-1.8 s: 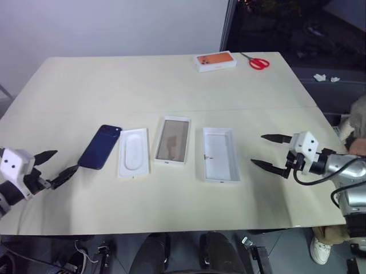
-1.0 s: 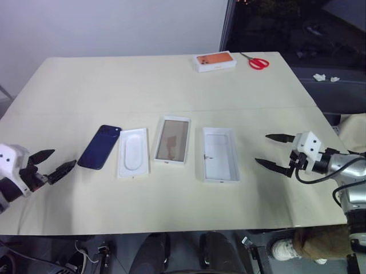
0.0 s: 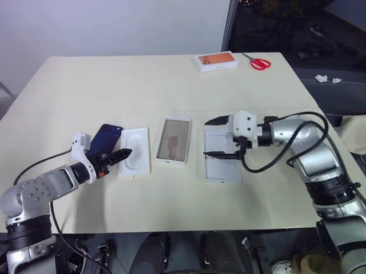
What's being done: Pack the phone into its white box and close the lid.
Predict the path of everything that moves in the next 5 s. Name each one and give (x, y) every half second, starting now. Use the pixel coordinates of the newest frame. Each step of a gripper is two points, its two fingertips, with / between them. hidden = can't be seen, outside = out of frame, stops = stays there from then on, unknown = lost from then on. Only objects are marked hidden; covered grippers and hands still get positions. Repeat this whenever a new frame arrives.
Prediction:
white insert tray: (135, 152) (145, 152) (145, 152) (135, 145) (125, 140) (126, 134) (136, 132) (160, 142) (173, 155) stops
white box base with brown interior: (174, 140) (178, 140) (177, 140) (176, 140) (174, 140) (173, 147) (172, 154) stops
left gripper: (132, 150)/(128, 154) (138, 151)/(135, 154) (137, 153)/(135, 155) (125, 147)/(123, 149) (115, 141)/(113, 144) (116, 136)/(114, 138) (126, 133)/(124, 135) (149, 142)/(147, 145) (160, 140)/(157, 145) (129, 138)/(140, 142) (109, 138)/(128, 142)
right gripper: (204, 124)/(203, 153) (203, 122)/(201, 151) (202, 123)/(200, 151) (187, 131)/(185, 159) (173, 149)/(171, 162) (171, 166)/(170, 170) (173, 166)/(172, 177) (189, 146)/(189, 172) (194, 140)/(192, 164) (176, 145)/(176, 156) (164, 150)/(164, 153)

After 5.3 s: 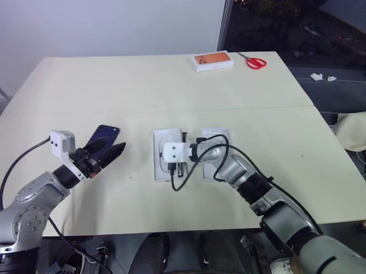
dark blue phone: (98, 147) (98, 147) (98, 147) (98, 147) (95, 148) (92, 149) (99, 149) (109, 150) (117, 151) (116, 149) (115, 148)
left gripper: (106, 139)/(126, 143) (108, 141)/(127, 145) (109, 141)/(129, 145) (107, 140)/(125, 144) (96, 141)/(105, 145) (86, 142)/(85, 146) (92, 146)/(89, 150) (102, 151)/(98, 154) (112, 153)/(106, 158) (115, 152)/(109, 158) (117, 153)/(111, 159)
right gripper: (160, 153)/(160, 155) (167, 149)/(167, 151) (168, 146)/(168, 149) (163, 147)/(163, 150) (144, 148)/(144, 150) (125, 149)/(125, 151) (123, 152)/(123, 154) (125, 154)/(125, 156) (128, 155)/(128, 158) stops

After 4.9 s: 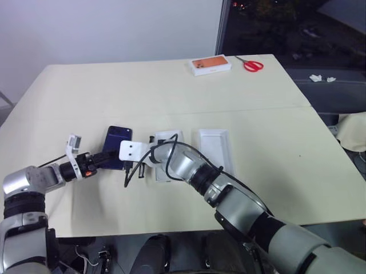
dark blue phone: (116, 148) (114, 150) (114, 146) (108, 141) (114, 140) (120, 137) (122, 138) (121, 138) (118, 135) (119, 135) (122, 136)
white insert tray: (170, 155) (169, 155) (169, 155) (169, 155) (169, 155) (169, 154) (169, 156) (159, 148) (153, 143) stops
white box base with brown interior: (170, 156) (169, 156) (169, 156) (169, 156) (169, 156) (169, 155) (169, 157) (159, 149) (153, 144) stops
left gripper: (117, 151)/(111, 158) (117, 159)/(112, 163) (117, 159)/(114, 162) (113, 152)/(110, 156) (121, 152)/(118, 156) (125, 149)/(122, 153) (128, 150)/(125, 154) (128, 150)/(125, 154) (124, 147)/(121, 151) (125, 147)/(122, 151) (128, 149)/(125, 153)
right gripper: (127, 156)/(127, 159) (126, 156)/(126, 159) (126, 156)/(126, 159) (117, 125)/(118, 128) (151, 147)/(146, 167) (165, 166)/(166, 187) (167, 174)/(169, 187) (157, 168)/(156, 175) (153, 158)/(149, 175) (153, 152)/(150, 168) (153, 149)/(152, 157)

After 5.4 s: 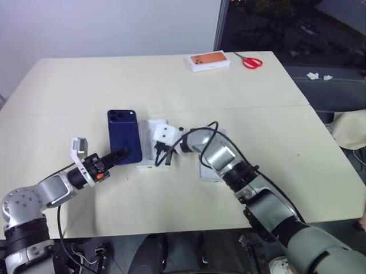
dark blue phone: (125, 137) (137, 138) (144, 142) (149, 141) (151, 142) (152, 143) (158, 143) (186, 145) (201, 145) stops
white insert tray: (153, 142) (151, 142) (151, 142) (151, 142) (151, 142) (151, 142) (158, 142) (186, 144) (201, 145) stops
white box base with brown interior: (153, 143) (151, 144) (151, 144) (151, 144) (151, 144) (151, 144) (158, 144) (186, 146) (201, 146) stops
white box lid with blue phone picture: (215, 155) (214, 154) (214, 154) (214, 154) (214, 154) (215, 154) (219, 155) (240, 158) (251, 159) (252, 159) (254, 158)
left gripper: (130, 150)/(127, 154) (141, 149)/(138, 152) (143, 147)/(139, 152) (140, 141)/(138, 150) (138, 139)/(134, 148) (133, 141)/(128, 147) (142, 145)/(139, 149) (171, 148)/(169, 150) (186, 148)/(184, 150) (186, 147)/(185, 150) (164, 144)/(161, 148)
right gripper: (154, 146)/(154, 148) (170, 130)/(173, 136) (168, 132)/(171, 139) (167, 132)/(170, 140) (166, 132)/(169, 141) (168, 137)/(170, 144) (173, 143)/(175, 148) (201, 146)/(202, 150) (216, 146)/(217, 151) (216, 146)/(217, 151) (219, 145)/(224, 151)

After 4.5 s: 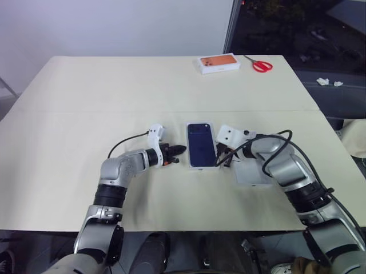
white box lid with blue phone picture: (252, 159) (254, 158) (255, 158) (254, 157) (255, 157) (254, 156) (251, 153) (220, 112) (181, 105) (164, 124) (165, 137)
left gripper: (186, 147)/(185, 150) (164, 144)/(161, 148) (138, 138)/(147, 148) (135, 136)/(147, 146) (136, 134)/(149, 144) (137, 134)/(150, 142) (138, 134)/(151, 142) (137, 132)/(151, 140) (134, 128)/(148, 136) (135, 128)/(149, 135) (145, 134)/(154, 138)
right gripper: (216, 146)/(217, 151) (219, 145)/(224, 151) (220, 149)/(229, 149) (225, 151)/(235, 150) (225, 161)/(237, 161) (228, 166)/(237, 166) (230, 165)/(235, 166) (207, 118)/(211, 121) (174, 108)/(178, 112) (160, 128)/(164, 131) (160, 140)/(165, 144)

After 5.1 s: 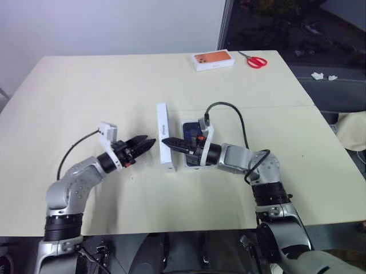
white box base with brown interior: (198, 145) (200, 145) (200, 145) (200, 145) (200, 145) (202, 145) (203, 145) (205, 145) (207, 145) (208, 145) (210, 147)
white box lid with blue phone picture: (166, 138) (176, 139) (186, 140) (189, 142) (190, 142) (194, 142) (201, 142) (203, 142) (205, 142) (208, 142) (210, 144)
left gripper: (148, 136)/(156, 139) (167, 140)/(169, 141) (175, 140)/(177, 142) (189, 140)/(190, 142) (168, 138)/(170, 139) (175, 147)/(177, 148) (183, 147)/(184, 148) (186, 147)/(187, 148) (188, 146)/(189, 148) (190, 147)/(191, 148) (192, 147)/(193, 149)
right gripper: (161, 140)/(166, 144) (172, 138)/(180, 143) (178, 131)/(189, 137) (217, 110)/(222, 115) (210, 123)/(214, 126) (208, 135)/(211, 138) (215, 134)/(216, 138) (218, 137)/(219, 140) (220, 137)/(221, 141) (223, 141)/(224, 144) (222, 151)/(223, 154)

